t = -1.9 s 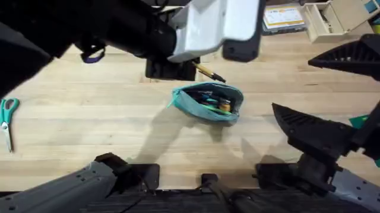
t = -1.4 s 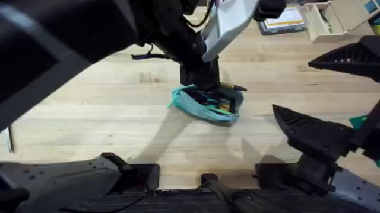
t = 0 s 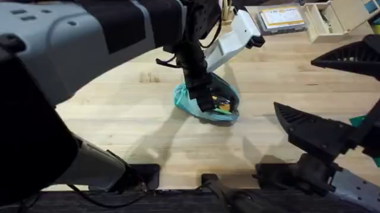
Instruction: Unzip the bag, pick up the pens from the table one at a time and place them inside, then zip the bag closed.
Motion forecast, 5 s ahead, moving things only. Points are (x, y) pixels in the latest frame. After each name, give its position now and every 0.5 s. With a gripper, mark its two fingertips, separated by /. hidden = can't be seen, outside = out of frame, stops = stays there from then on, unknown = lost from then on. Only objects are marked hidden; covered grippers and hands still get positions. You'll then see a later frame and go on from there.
robot's left gripper: (204, 82)/(210, 105) (202, 84)/(209, 107) (198, 72)/(206, 99) (183, 61)/(190, 103) (148, 78)/(166, 114) (138, 79)/(160, 110) (138, 76)/(159, 109) (148, 74)/(161, 107) (139, 67)/(150, 96) (146, 75)/(153, 101) (147, 75)/(153, 103)
robot's right gripper: (276, 100)/(313, 60) (276, 102)/(313, 62) (276, 103)/(313, 63) (276, 103)/(313, 63) (276, 103)/(313, 63) (276, 103)/(313, 63) (275, 93)/(313, 60) (240, 80)/(276, 58) (206, 68)/(241, 59) (181, 72)/(214, 83) (166, 88)/(197, 102)

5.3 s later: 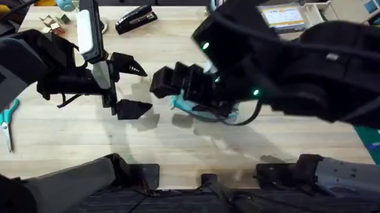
robot's left gripper: (147, 76)/(153, 103) (147, 76)/(153, 103) (147, 76)/(153, 103) (147, 76)/(153, 103) (147, 76)/(153, 103) (147, 76)/(153, 103) (147, 76)/(153, 103) (147, 76)/(153, 103) (147, 76)/(153, 103) (147, 76)/(154, 103) (156, 74)/(161, 102)
robot's right gripper: (162, 93)/(194, 106) (158, 84)/(191, 96) (154, 84)/(186, 98) (154, 89)/(184, 102) (156, 86)/(183, 99) (165, 84)/(185, 94) (172, 86)/(180, 90) (177, 88)/(177, 89) (173, 86)/(173, 86) (171, 82)/(171, 82) (171, 82)/(171, 82)

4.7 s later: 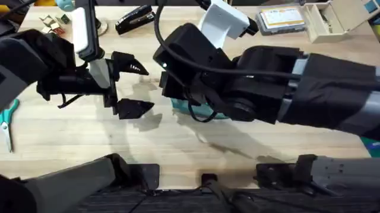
robot's left gripper: (149, 74)/(155, 102) (158, 72)/(163, 101) (170, 74)/(173, 100) (179, 76)/(182, 100) (181, 86)/(181, 88) stops
robot's right gripper: (171, 82)/(171, 82) (171, 82)/(171, 82) (171, 82)/(171, 82) (171, 82)/(171, 82) (174, 81)/(174, 81) (188, 76)/(188, 76) (218, 71)/(218, 71) (262, 68)/(263, 68) (302, 69)/(302, 69) (306, 56)/(315, 60) (306, 38)/(346, 46)

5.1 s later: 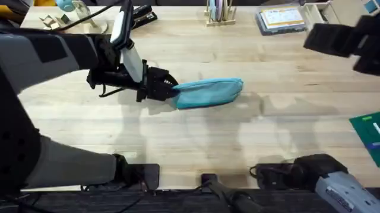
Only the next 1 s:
robot's left gripper: (181, 89)/(181, 89) (181, 87)/(181, 90) (180, 75)/(182, 99)
robot's right gripper: (312, 37)/(353, 46) (298, 62)/(335, 66) (296, 63)/(332, 66)

